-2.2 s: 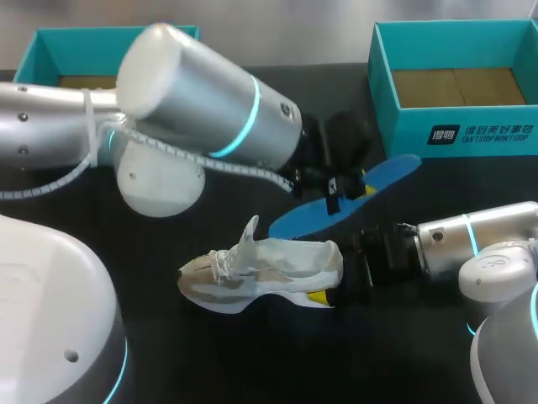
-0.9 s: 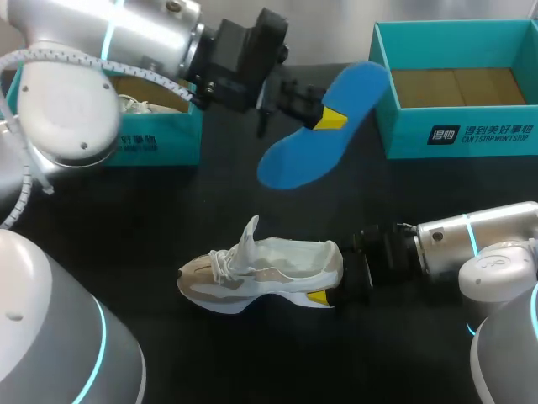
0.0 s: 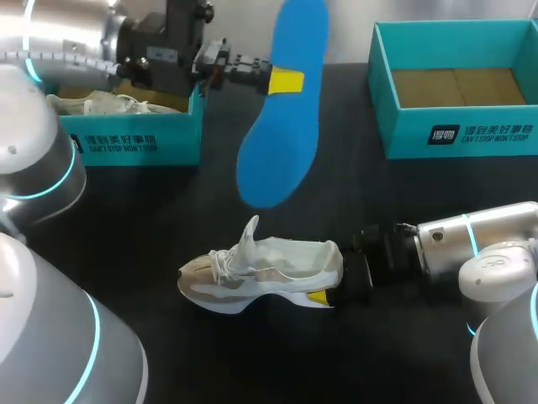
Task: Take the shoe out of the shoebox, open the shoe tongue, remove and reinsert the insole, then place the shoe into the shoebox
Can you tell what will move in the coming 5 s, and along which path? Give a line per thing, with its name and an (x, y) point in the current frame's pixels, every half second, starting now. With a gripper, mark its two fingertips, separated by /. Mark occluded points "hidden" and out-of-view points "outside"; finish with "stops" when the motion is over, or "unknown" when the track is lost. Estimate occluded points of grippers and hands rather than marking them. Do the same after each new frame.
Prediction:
blue and black insole: (284, 107) (274, 99) (255, 97) stops
robot's left gripper: (302, 73)/(302, 74) (291, 58)/(291, 59) (268, 58)/(268, 59) stops
robot's right gripper: (305, 290)/(302, 255) (305, 290)/(302, 255) (305, 290)/(302, 255) (305, 290)/(302, 255) (318, 289)/(316, 249) (331, 280)/(328, 239) (333, 274)/(332, 235) (334, 270)/(335, 232) (328, 277)/(330, 237) (316, 266)/(317, 226) (300, 257)/(298, 217)

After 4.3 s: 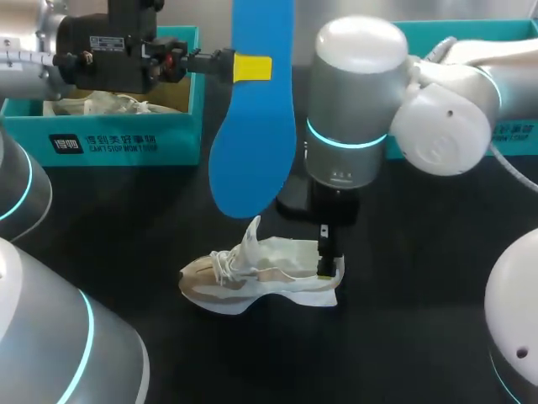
white and beige sneaker: (266, 274) (266, 274) (266, 274) (266, 273) (266, 273) (260, 263) (259, 256) (259, 241) (271, 232) (287, 230) (294, 237)
robot's right gripper: (322, 273)/(325, 233) (306, 258)/(305, 218) (293, 258)/(292, 220) (288, 253)/(288, 234) (289, 248)/(289, 247) (287, 245)/(287, 243) (290, 238)/(290, 237) (291, 230)/(292, 228) (301, 230)/(303, 229) (312, 236)/(315, 236) (312, 247)/(314, 247)

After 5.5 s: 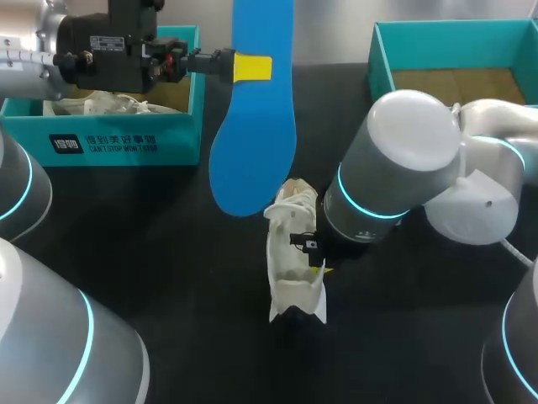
blue and black insole: (256, 98) (256, 98) (256, 98) (256, 98) (256, 98) (256, 95) (256, 90) (255, 84) (255, 77) (255, 80) (261, 94)
robot's left gripper: (270, 60)/(270, 60) (270, 60)/(270, 60) (270, 60)/(270, 60) (270, 60)/(270, 60) (270, 60)/(270, 60) (270, 60)/(270, 60) (270, 60)/(270, 60) (270, 60)/(270, 61) (265, 47)/(265, 49) (263, 66)/(263, 70) (265, 88)/(265, 92)
robot's right gripper: (312, 264)/(315, 264) (313, 269)/(316, 269) (306, 267)/(322, 269) (291, 247)/(335, 258) (310, 229)/(355, 242) (312, 178)/(347, 205) (325, 149)/(344, 191) (336, 118)/(335, 163) (334, 108)/(332, 157) stops

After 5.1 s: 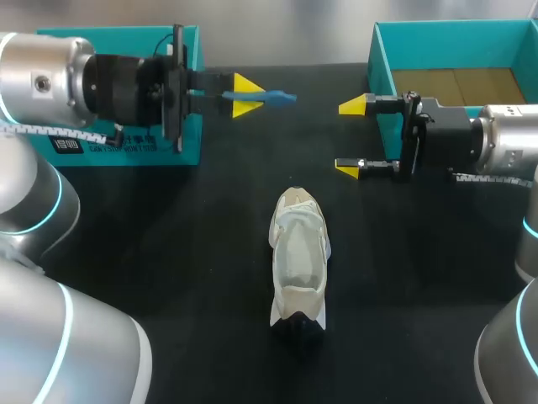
blue and black insole: (262, 98) (264, 111) (266, 124) (268, 144) (278, 151) (286, 156) (288, 159) (287, 161) (287, 161) (287, 163) (288, 175)
robot's left gripper: (264, 90)/(264, 94) (267, 118)/(267, 121) (270, 139)/(270, 141) (273, 152)/(272, 153) (283, 158)/(282, 159) (292, 164)/(291, 165) (293, 167)/(293, 169) (293, 169)/(293, 170) (293, 169)/(292, 170) (292, 163)/(289, 175) (248, 131)/(236, 172)
robot's right gripper: (336, 106)/(333, 155) (336, 102)/(332, 149) (335, 108)/(326, 151) (323, 105)/(317, 145) (306, 122)/(304, 150) (299, 133)/(299, 151) (296, 137)/(297, 154) (291, 143)/(292, 151) (289, 145)/(289, 149) (289, 149)/(289, 151) (291, 165)/(291, 167)

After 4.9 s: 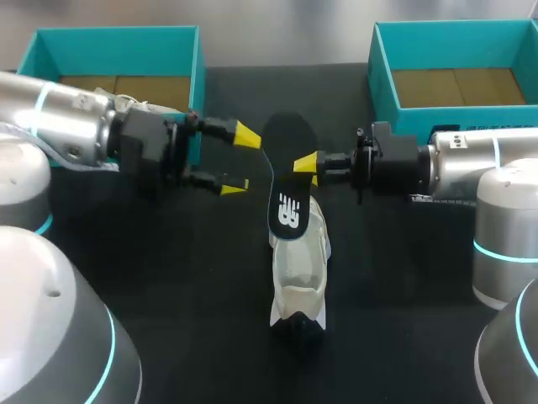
robot's left gripper: (258, 140)/(247, 179) (241, 83)/(218, 129) (272, 48)/(231, 87) (312, 43)/(258, 66) (325, 61)/(265, 59) (317, 63)/(257, 65) (277, 85)/(218, 96) (260, 89)/(213, 116) (238, 85)/(212, 122) (219, 105)/(220, 145) (217, 121)/(239, 156)

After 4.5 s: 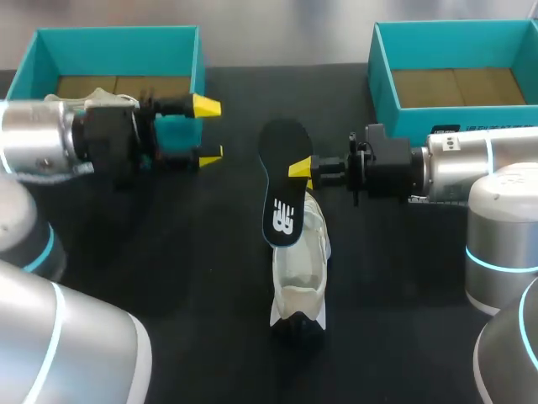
robot's left gripper: (219, 105)/(220, 145) (217, 121)/(239, 156) (223, 118)/(236, 158) (230, 128)/(237, 168) (258, 133)/(257, 165) (283, 140)/(282, 157) (294, 144)/(293, 158) (294, 150)/(293, 161) (294, 147)/(293, 159) (293, 153)/(293, 155) (292, 153)/(292, 156)

